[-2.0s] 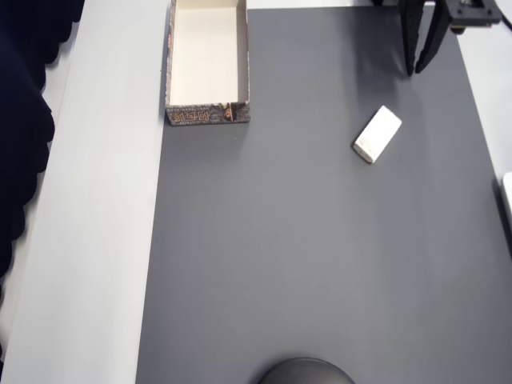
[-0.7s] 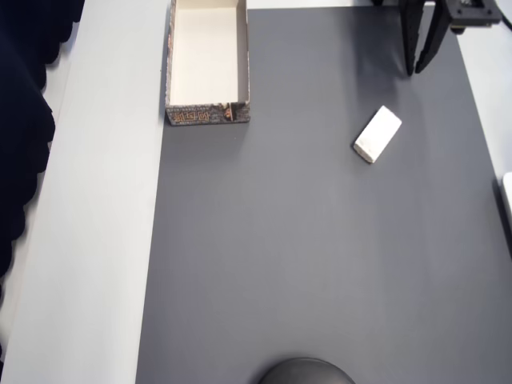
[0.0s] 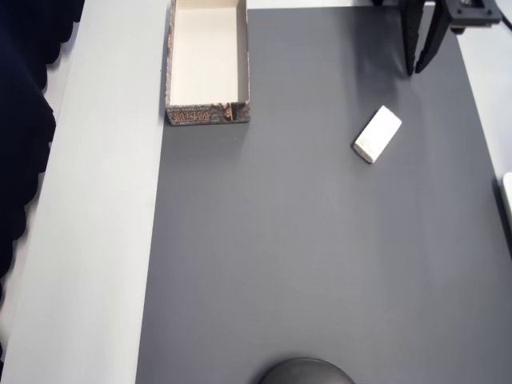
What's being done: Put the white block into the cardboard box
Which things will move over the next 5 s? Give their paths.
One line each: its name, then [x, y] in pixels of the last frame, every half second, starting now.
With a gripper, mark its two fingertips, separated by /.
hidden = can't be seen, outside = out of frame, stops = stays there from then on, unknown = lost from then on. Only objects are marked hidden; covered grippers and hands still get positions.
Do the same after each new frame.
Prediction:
black gripper: [410, 75]/[418, 73] [410, 75]/[418, 73] [413, 63]/[421, 61] [409, 75]/[417, 74] [395, 105]/[403, 105] [379, 112]/[388, 115] [378, 106]/[386, 110] [379, 104]/[386, 110] [372, 107]/[386, 119] [367, 111]/[399, 140] [363, 120]/[396, 147]

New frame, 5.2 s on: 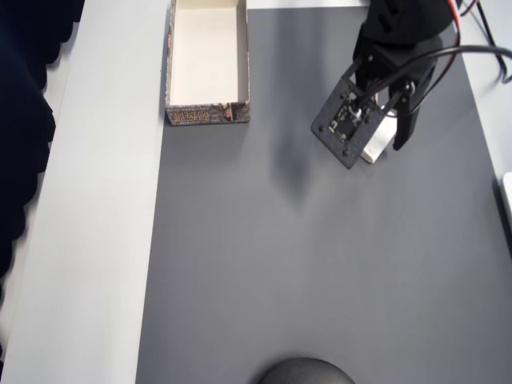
white block: [378, 134] [378, 134] [378, 134] [378, 134] [378, 134] [379, 127] [380, 118] [380, 105] [355, 74] [295, 41] [234, 18]
black gripper: [362, 123]/[395, 150] [361, 126]/[396, 150] [362, 130]/[398, 154] [363, 132]/[398, 156] [364, 131]/[397, 155] [367, 124]/[396, 145] [370, 114]/[394, 133] [370, 101]/[390, 117] [345, 67]/[364, 87] [287, 27]/[306, 55] [226, 3]/[242, 31]

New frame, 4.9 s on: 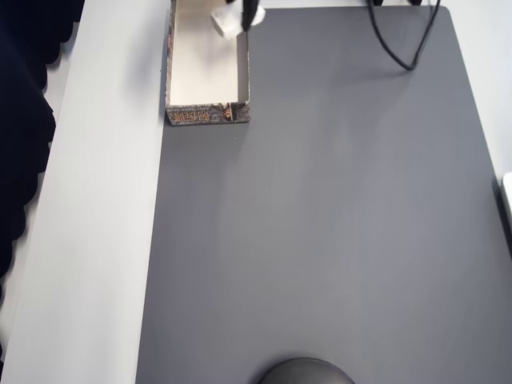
white block: [238, 18] [218, 18] [216, 24] [215, 29] [211, 37] [206, 48] [206, 56] [205, 60] stops
black gripper: [230, 3]/[246, 31] [210, 3]/[226, 31] [206, 15]/[227, 31] [202, 27]/[227, 31] [198, 38]/[224, 37] [193, 48]/[219, 48] [194, 57]/[219, 56] [190, 57]/[225, 58] [201, 43]/[239, 47] [216, 25]/[253, 34] [265, 6]/[285, 14]

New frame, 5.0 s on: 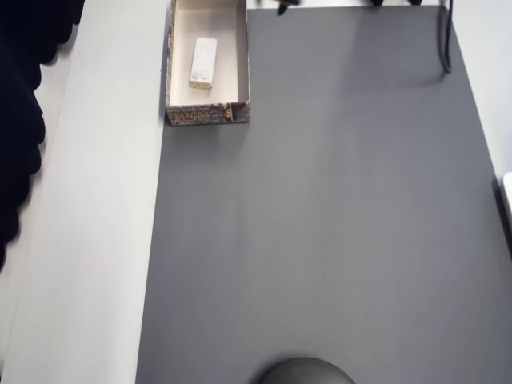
black gripper: [258, 5]/[280, 14] [362, 21]/[371, 21] [412, 37]/[420, 35] [418, 51]/[425, 49] [424, 65]/[431, 62] [421, 70]/[428, 67] [417, 75]/[424, 72] stops

